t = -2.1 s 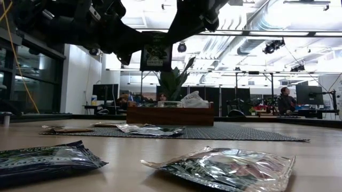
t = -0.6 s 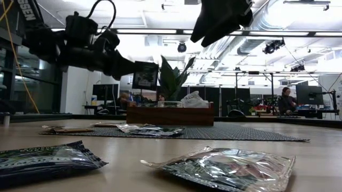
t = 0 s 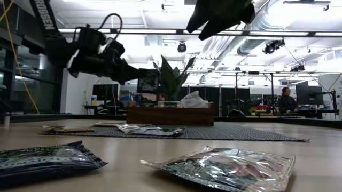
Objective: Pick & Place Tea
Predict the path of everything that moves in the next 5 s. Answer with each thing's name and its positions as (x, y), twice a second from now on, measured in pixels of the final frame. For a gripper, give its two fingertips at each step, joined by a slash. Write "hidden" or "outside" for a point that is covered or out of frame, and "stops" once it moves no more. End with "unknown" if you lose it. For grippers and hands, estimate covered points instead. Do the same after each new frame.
dark green tea packet: (148, 82) (149, 95) (147, 99) (146, 101) hidden hidden hidden hidden hidden hidden hidden
robot's left gripper: (145, 75)/(145, 75) (147, 88)/(147, 88) (146, 91)/(146, 91) (145, 94)/(145, 93) (146, 92)/(146, 89) (145, 94)/(143, 91) (138, 97)/(138, 97) (127, 92)/(127, 92) (140, 102)/(140, 102) (143, 128)/(143, 128) (141, 135)/(141, 135)
robot's right gripper: (189, 31)/(200, 38) (189, 31)/(200, 39) (189, 31)/(200, 39) (189, 31)/(200, 39) (190, 31)/(200, 40) (188, 61)/(191, 62) (189, 74)/(189, 74) (191, 81)/(192, 82) (192, 106)/(200, 108) (190, 107)/(203, 111) (183, 106)/(202, 115)

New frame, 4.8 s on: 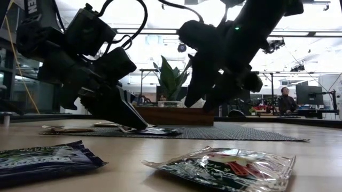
dark purple tea packet: (157, 131) (158, 131) (159, 131) (161, 131) (162, 131) (162, 130) (162, 130) (162, 130) (162, 130) (162, 130) (171, 112)
robot's left gripper: (141, 133)/(141, 133) (141, 135)/(141, 135) (142, 138)/(142, 138) (143, 140)/(143, 140) (143, 141)/(143, 141) (142, 141)/(142, 141) (143, 141)/(143, 141) (143, 141)/(143, 141) (143, 141)/(143, 141) (143, 141)/(143, 141) (144, 136)/(144, 136)
robot's right gripper: (186, 106)/(202, 112) (172, 98)/(194, 113) (159, 117)/(182, 134) (162, 120)/(186, 136) (174, 125)/(198, 138) (177, 124)/(201, 135) (162, 120)/(184, 134) (158, 120)/(180, 135) (164, 122)/(185, 136) (178, 131)/(181, 133) (180, 132)/(180, 132)

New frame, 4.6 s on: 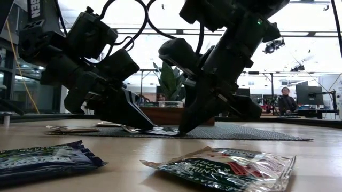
dark purple tea packet: (162, 131) (173, 108) (184, 85) (195, 63) (204, 49) (206, 52) (208, 55) (208, 55) (208, 55) (205, 60) (202, 67)
robot's left gripper: (143, 141)/(143, 141) (143, 133)/(143, 133) (144, 100)/(144, 100) (146, 91)/(146, 91) (174, 55)/(174, 54) (189, 42)/(188, 34) (200, 41)/(199, 30) (206, 43)/(206, 35) (207, 35)/(207, 34) (207, 34)/(207, 34) (203, 51)/(203, 51)
robot's right gripper: (180, 132)/(180, 133) (179, 128)/(179, 128) (183, 92)/(183, 92) (202, 43)/(202, 43) (219, 39)/(219, 39) (221, 40)/(221, 40) (218, 40)/(218, 40) (218, 40)/(218, 40) (218, 39)/(218, 39) (213, 37)/(214, 39) (233, 35)/(235, 38)

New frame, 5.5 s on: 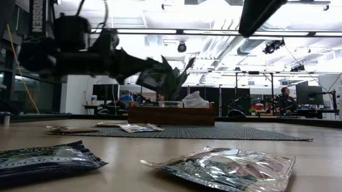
dark purple tea packet: (153, 76) (149, 77) (149, 85) (149, 89) hidden hidden hidden hidden hidden hidden hidden
robot's left gripper: (152, 64)/(152, 64) (147, 69)/(147, 69) (144, 76)/(144, 76) (151, 84)/(151, 84) (149, 89)/(149, 89) (149, 91)/(150, 90) (149, 92)/(151, 88) (149, 84)/(149, 83) (128, 89)/(128, 89) (119, 77)/(119, 77) (103, 73)/(103, 73)
robot's right gripper: (241, 35)/(245, 38) (221, 64)/(229, 69) (210, 62)/(219, 68) (207, 58)/(215, 66) (208, 59)/(215, 66) (207, 58)/(215, 66) (207, 58)/(215, 66) (207, 57)/(214, 65) (201, 53)/(209, 62) (191, 48)/(200, 58) (190, 48)/(199, 57)

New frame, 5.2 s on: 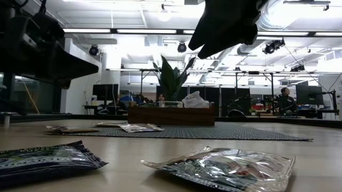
peach and green tea packet: (72, 130) (72, 130) (72, 130) (72, 130) (72, 130) (72, 130) (71, 129) (70, 129) (69, 129) (70, 127) (71, 123)
robot's left gripper: (96, 72)/(96, 72) (90, 93)/(90, 93) (90, 98)/(90, 98) (82, 99)/(82, 99) (77, 110)/(77, 110) (69, 92)/(69, 92) (59, 108)/(59, 108) (60, 109)/(60, 109) (56, 111)/(55, 111) (53, 121)/(53, 117) (61, 117)/(62, 109)
robot's right gripper: (190, 48)/(199, 57) (182, 42)/(191, 52) (130, 57)/(140, 63) (112, 80)/(112, 80) (79, 97)/(79, 97) (86, 105)/(86, 105) (83, 121)/(83, 121) (84, 136)/(84, 136) (87, 139)/(87, 139) stops

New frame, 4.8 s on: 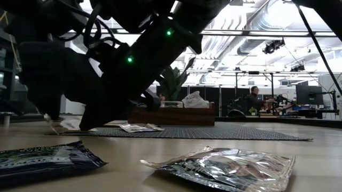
peach and green tea packet: (71, 124) (72, 120) (72, 117) (76, 113) (101, 78) (131, 65) (157, 81) (169, 91) (168, 97) (168, 99) (167, 100)
robot's left gripper: (56, 122)/(55, 116) (62, 115)/(62, 109) (64, 111)/(64, 111) (65, 111)/(65, 111) (96, 68)/(96, 68) (123, 60)/(123, 60) (154, 77)/(154, 77) (163, 82)/(163, 82) (162, 85)/(162, 85) (160, 95)/(160, 95) (159, 94)/(159, 94)
robot's right gripper: (86, 141)/(86, 141) (86, 142)/(86, 142) (87, 141)/(87, 141) (83, 93)/(89, 94) (138, 81)/(141, 81) (208, 85)/(210, 85) (227, 90)/(229, 89) (269, 90)/(270, 89) (265, 89)/(265, 89) stops

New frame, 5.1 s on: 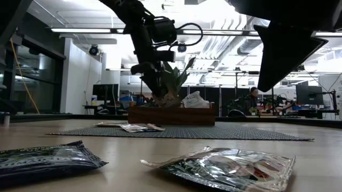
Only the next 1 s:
robot's left gripper: (158, 95)/(157, 95) (159, 94)/(159, 95) (160, 80)/(159, 80)

